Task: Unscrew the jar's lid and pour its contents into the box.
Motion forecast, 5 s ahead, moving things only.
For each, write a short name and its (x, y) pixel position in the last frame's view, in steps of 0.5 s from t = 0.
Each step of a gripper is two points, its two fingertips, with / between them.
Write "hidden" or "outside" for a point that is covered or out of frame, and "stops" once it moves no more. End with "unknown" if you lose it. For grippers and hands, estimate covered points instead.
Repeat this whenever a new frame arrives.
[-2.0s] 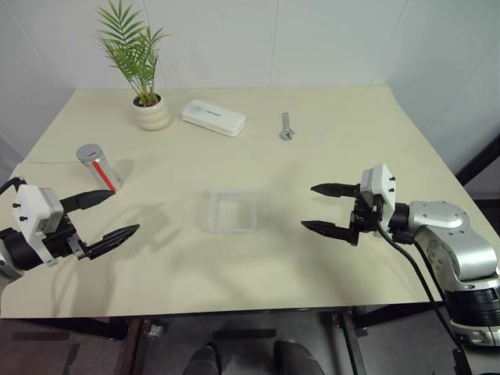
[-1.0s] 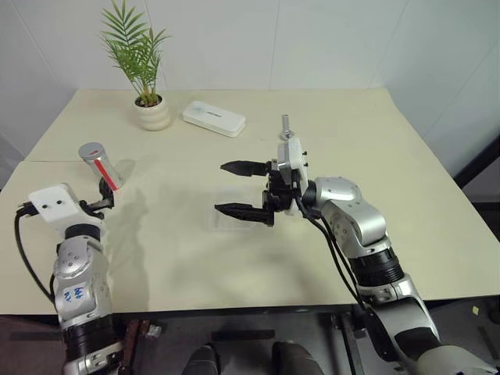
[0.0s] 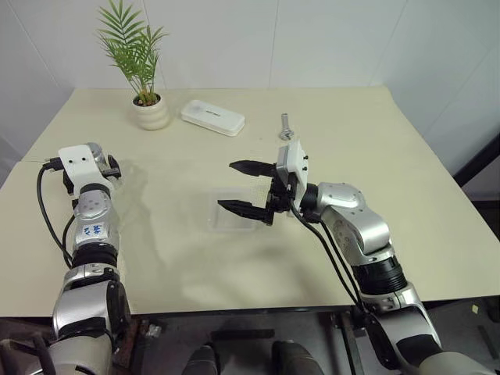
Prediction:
silver jar with red stripe: (102, 169) (114, 157) (129, 142) (200, 173) (220, 190) (220, 197) (222, 216) (217, 208) (215, 198) stops
gray lid with red arrow: (90, 152) (103, 139) (120, 123) (194, 152) (214, 165) (218, 172) (223, 192) (213, 183) (210, 172) stops
left gripper: (76, 160)/(110, 155) (93, 152)/(123, 150) (109, 138)/(138, 138) (193, 162)/(208, 180) (213, 175)/(227, 193) (215, 181)/(227, 201) (218, 199)/(226, 223) (211, 192)/(222, 213) (208, 182)/(221, 202) (205, 180)/(220, 200) (205, 184)/(221, 204)
right gripper: (229, 165)/(217, 202) (240, 167)/(227, 202) (252, 169)/(237, 201) (218, 145)/(204, 181) (204, 141)/(187, 171) (199, 157)/(193, 182) (201, 175)/(213, 210) (201, 147)/(209, 190) (191, 147)/(191, 188) (197, 138)/(198, 179) (233, 125)/(235, 159)

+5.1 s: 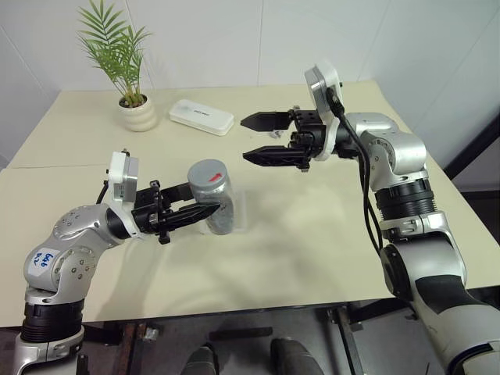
silver jar with red stripe: (213, 200) (211, 198) (209, 199) (207, 202) (207, 203) (206, 201) (206, 201) (206, 202) stops
left gripper: (205, 184)/(221, 205) (203, 183)/(217, 203) (202, 184)/(216, 203) (200, 186)/(215, 206) (200, 187)/(214, 207) (199, 186)/(214, 205) (199, 186)/(213, 205) (199, 188)/(213, 207) stops
right gripper: (240, 123)/(242, 155) (186, 155)/(191, 197) (185, 152)/(187, 191) (236, 135)/(235, 163) (215, 122)/(219, 158) (182, 150)/(181, 187) (185, 143)/(185, 178) (188, 135)/(189, 169) (188, 144)/(189, 178) (199, 143)/(198, 176) (210, 142)/(208, 174)

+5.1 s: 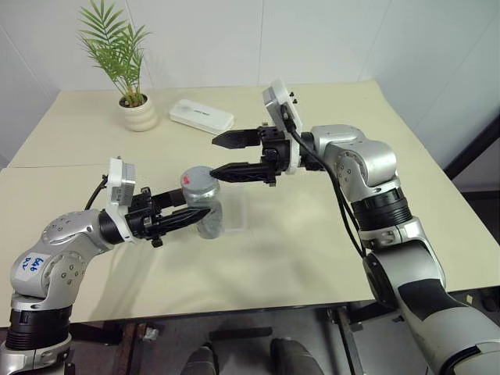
silver jar with red stripe: (204, 205) (205, 205) (205, 205) (203, 205) (198, 199) (192, 182) (184, 168) (188, 143) (180, 142) (173, 141) (92, 182)
gray lid with red arrow: (199, 180) (200, 180) (199, 179) (226, 165) (279, 165) (302, 206) (299, 207) (305, 209) (306, 208) (307, 208) (301, 206)
left gripper: (198, 191)/(211, 209) (198, 191)/(212, 210) (198, 190)/(212, 209) (195, 191)/(210, 210) (191, 186)/(205, 204) (186, 169)/(199, 186) (183, 156)/(188, 171) (197, 138)/(192, 158) (189, 138)/(185, 157) (181, 137)/(178, 156) (72, 180)/(100, 177)
right gripper: (212, 141)/(209, 173) (199, 148)/(201, 180) (189, 159)/(191, 188) (215, 153)/(213, 174) (274, 156)/(263, 169) (303, 190)/(288, 208) (296, 176)/(282, 207) (296, 175)/(280, 204) (293, 175)/(277, 203) (291, 174)/(274, 202) (292, 176)/(280, 212)

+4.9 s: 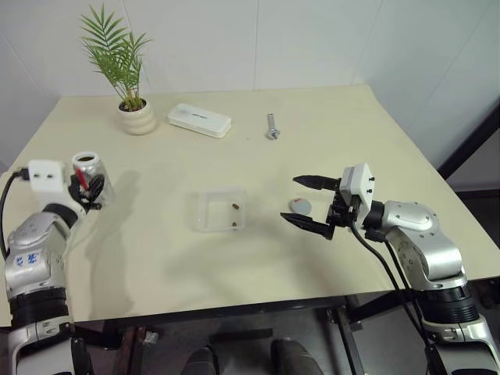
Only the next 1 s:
silver jar with red stripe: (95, 178) (84, 193) (80, 196)
left gripper: (75, 176)/(102, 174) (63, 197)/(93, 193) (52, 223)/(91, 226)
right gripper: (292, 179)/(280, 214) (290, 168)/(278, 205) (290, 173)/(279, 209)

